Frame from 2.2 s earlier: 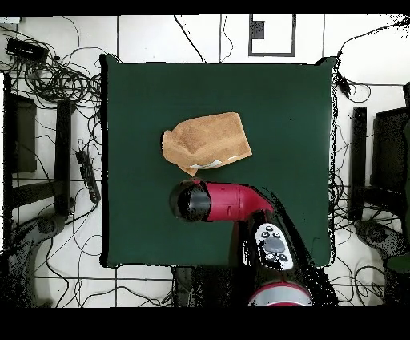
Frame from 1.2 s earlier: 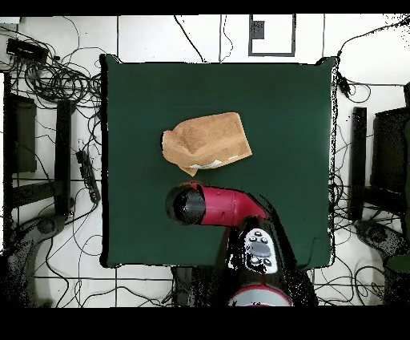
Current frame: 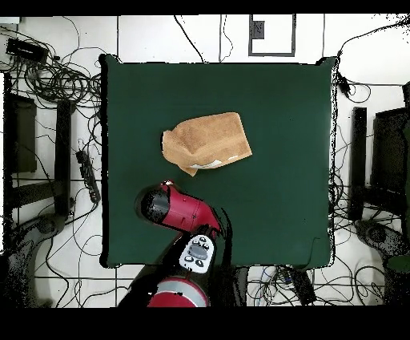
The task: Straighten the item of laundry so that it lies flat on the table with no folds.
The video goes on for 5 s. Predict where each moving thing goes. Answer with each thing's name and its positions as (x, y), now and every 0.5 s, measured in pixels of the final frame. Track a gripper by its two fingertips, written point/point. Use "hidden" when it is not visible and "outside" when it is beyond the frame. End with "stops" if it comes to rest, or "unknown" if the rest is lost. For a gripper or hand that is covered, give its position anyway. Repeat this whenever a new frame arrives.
gripper: (180, 189)/(186, 199) (189, 186)/(195, 196) (188, 181)/(194, 191) (188, 180)/(195, 190) (181, 170)/(188, 180) (169, 165)/(177, 175) (172, 151)/(180, 161) (190, 133)/(198, 144) (199, 126)/(206, 137) (198, 130)/(206, 140) (192, 134)/(200, 144)

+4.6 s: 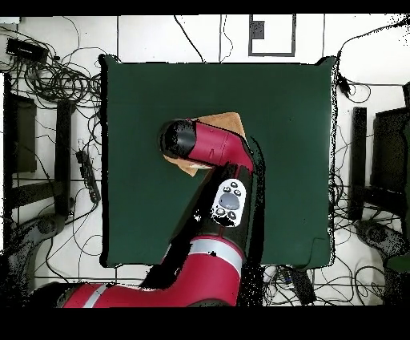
tan towel: (206, 142) (206, 142) (206, 142) (205, 145) (203, 151) stops
gripper: (198, 131)/(206, 141) (191, 134)/(199, 144) (189, 139)/(197, 149) (189, 147)/(197, 157) (187, 156)/(195, 166) (188, 159)/(196, 169) (191, 155)/(199, 165) (195, 150)/(203, 160) (195, 152)/(203, 162) (198, 154)/(205, 164) (199, 159)/(199, 159)

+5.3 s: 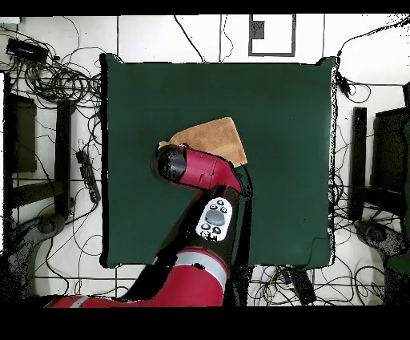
tan towel: (201, 152) (198, 156) (194, 160) (195, 159) (195, 159) (195, 160) (195, 154) (194, 145) (193, 141) (191, 141) (192, 146)
gripper: (199, 159)/(199, 159) (195, 163)/(195, 163) (189, 167)/(189, 167) (190, 167)/(190, 167) (191, 171)/(191, 171) (188, 175)/(188, 175) (187, 163)/(187, 163) (186, 145)/(186, 145) (186, 135)/(186, 135) (183, 135)/(183, 135) (183, 150)/(183, 150)

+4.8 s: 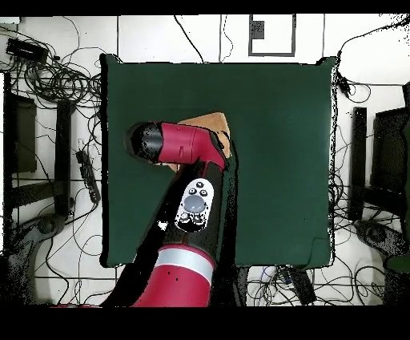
tan towel: (190, 143) (197, 151) (210, 154) (218, 158) (219, 162) (220, 164) (235, 158) (244, 152) (242, 145) (238, 141) (235, 144)
gripper: (182, 142)/(182, 142) (188, 155)/(188, 155) (204, 156)/(204, 156) (213, 162)/(213, 162) (215, 164)/(215, 164) (214, 167)/(214, 167) (233, 162)/(233, 162) (247, 155)/(247, 155) (237, 148)/(237, 148) (228, 142)/(228, 142) (227, 147)/(227, 147)

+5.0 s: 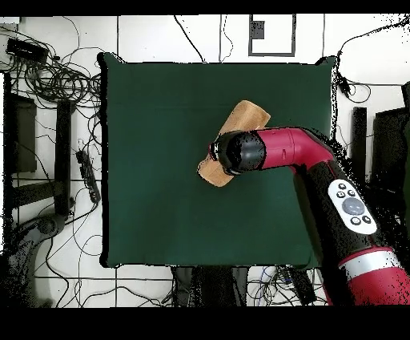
tan towel: (235, 144) (233, 149) (231, 151) (229, 152) (227, 151) (224, 150) (222, 150) stops
gripper: (227, 147)/(227, 147) (226, 153)/(226, 153) (224, 154)/(224, 154) (222, 158)/(222, 158) (221, 155)/(221, 155) (218, 154)/(218, 154) (214, 157)/(214, 157) (211, 157)/(211, 157) (202, 163)/(213, 157) (197, 163)/(208, 157) (189, 166)/(203, 163)

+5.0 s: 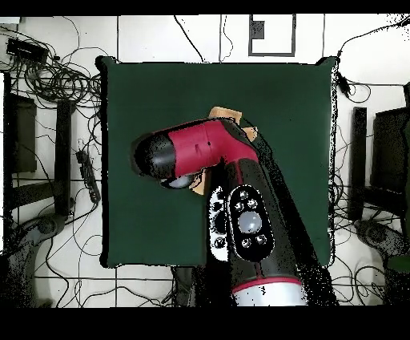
gripper: (190, 166)/(204, 163) (189, 166)/(202, 170) (202, 158)/(214, 163) (207, 161)/(217, 167) (204, 164)/(215, 170) (212, 159)/(223, 166) (233, 156)/(244, 163) (242, 146)/(253, 153) (230, 143)/(241, 149) (223, 146)/(233, 152) (223, 146)/(233, 152)

